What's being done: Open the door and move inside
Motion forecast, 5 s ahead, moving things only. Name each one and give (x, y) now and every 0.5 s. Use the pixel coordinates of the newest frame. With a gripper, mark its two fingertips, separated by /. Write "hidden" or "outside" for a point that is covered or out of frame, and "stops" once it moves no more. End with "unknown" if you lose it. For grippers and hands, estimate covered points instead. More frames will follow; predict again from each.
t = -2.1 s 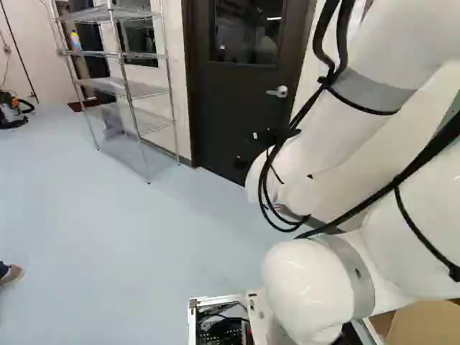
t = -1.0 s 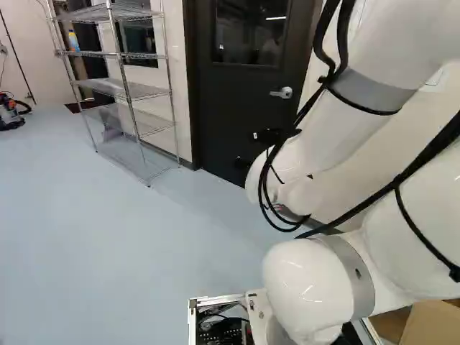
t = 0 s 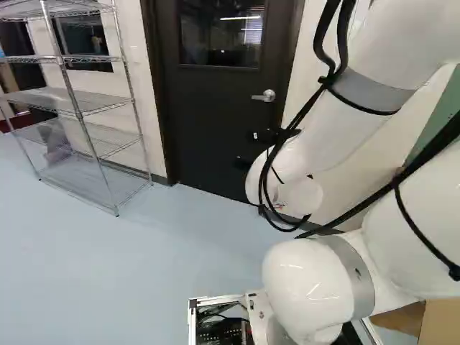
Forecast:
dark door with window and lever handle: (219, 95) (210, 97) (200, 100) (195, 103) (199, 106) (204, 108) stops
robot's right gripper: (238, 156)/(269, 155) (238, 156)/(269, 155) (238, 156)/(269, 155) (238, 156)/(269, 155) (238, 156)/(269, 155) (238, 156)/(269, 155) (238, 156)/(269, 154) (237, 150)/(268, 149) (236, 139)/(267, 138) (236, 128)/(266, 128) (236, 118)/(266, 118)

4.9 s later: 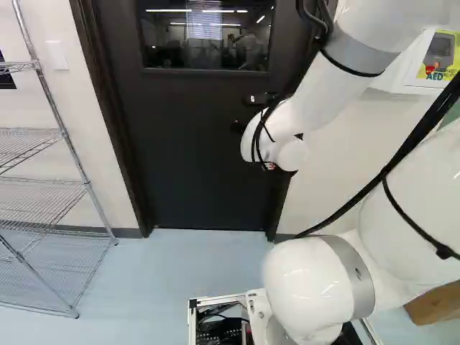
robot's right gripper: (236, 120)/(266, 120) (235, 110)/(266, 110) (235, 101)/(265, 101) (234, 100)/(263, 100) (236, 103)/(264, 103) (237, 110)/(264, 110) (242, 120)/(270, 120) (243, 123)/(270, 124) (243, 117)/(272, 117) (244, 109)/(273, 109) (244, 100)/(273, 101)

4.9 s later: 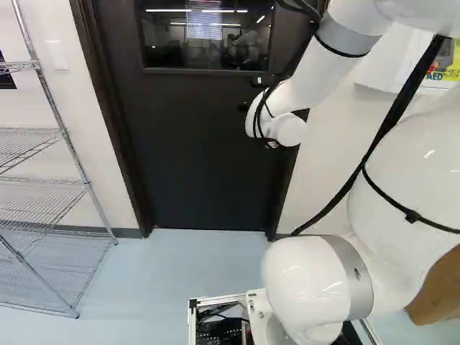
dark door with window and lever handle: (206, 109) (206, 109) (206, 109) (206, 109) (206, 108) (205, 108) (205, 107) (203, 106) (200, 105) (196, 102) (193, 101)
robot's right gripper: (244, 102)/(273, 102) (243, 102)/(272, 103) (243, 109)/(271, 110) (244, 117)/(271, 117) (244, 123)/(270, 123) (244, 126)/(269, 126) (242, 120)/(266, 121) (240, 117)/(263, 118) (238, 115)/(260, 115) (236, 112)/(258, 113) (235, 111)/(256, 111)

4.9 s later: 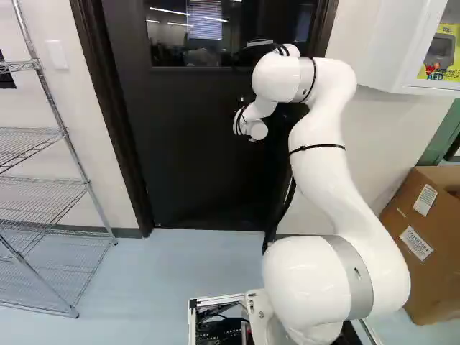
dark door with window and lever handle: (193, 101) (193, 101) (192, 101) (192, 101) (191, 101) (191, 101) (191, 101) (191, 101) (191, 101) (191, 101) (178, 103)
robot's right gripper: (235, 111)/(256, 111) (236, 112)/(257, 112) (236, 114)/(258, 115) (234, 117)/(257, 117) (231, 120)/(255, 120) (231, 124)/(256, 124) (236, 127)/(262, 127) (243, 131)/(271, 131) (251, 135)/(280, 136) stops

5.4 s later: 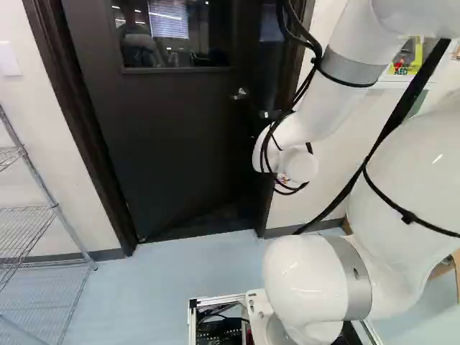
dark door with window and lever handle: (165, 105) (147, 111) (132, 118) (131, 122) (133, 124) (136, 127) (143, 130) stops
robot's right gripper: (252, 136)/(282, 137) (252, 136)/(282, 137) (252, 136)/(282, 137) (252, 136)/(282, 137) (252, 136)/(282, 137) (252, 136)/(282, 137) (252, 136)/(282, 137) (251, 136)/(280, 136) (246, 133)/(274, 134) (238, 130)/(265, 129) (230, 126)/(256, 126)

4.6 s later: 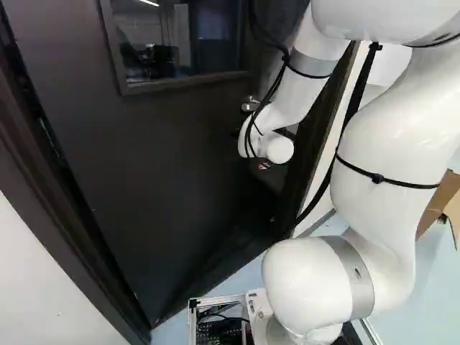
dark door with window and lever handle: (147, 131) (145, 130) (142, 129) (138, 128) (134, 127) (130, 127) (126, 126) (122, 126) (118, 126) (113, 126) (107, 126)
robot's right gripper: (236, 129)/(263, 129) (228, 126)/(254, 126) (220, 124)/(246, 124) (211, 123)/(236, 123) (200, 123)/(226, 122) (190, 124)/(216, 122) (180, 124)/(206, 122) (170, 125)/(196, 122) (159, 125)/(185, 122) (147, 126)/(174, 122) (134, 127)/(162, 122)

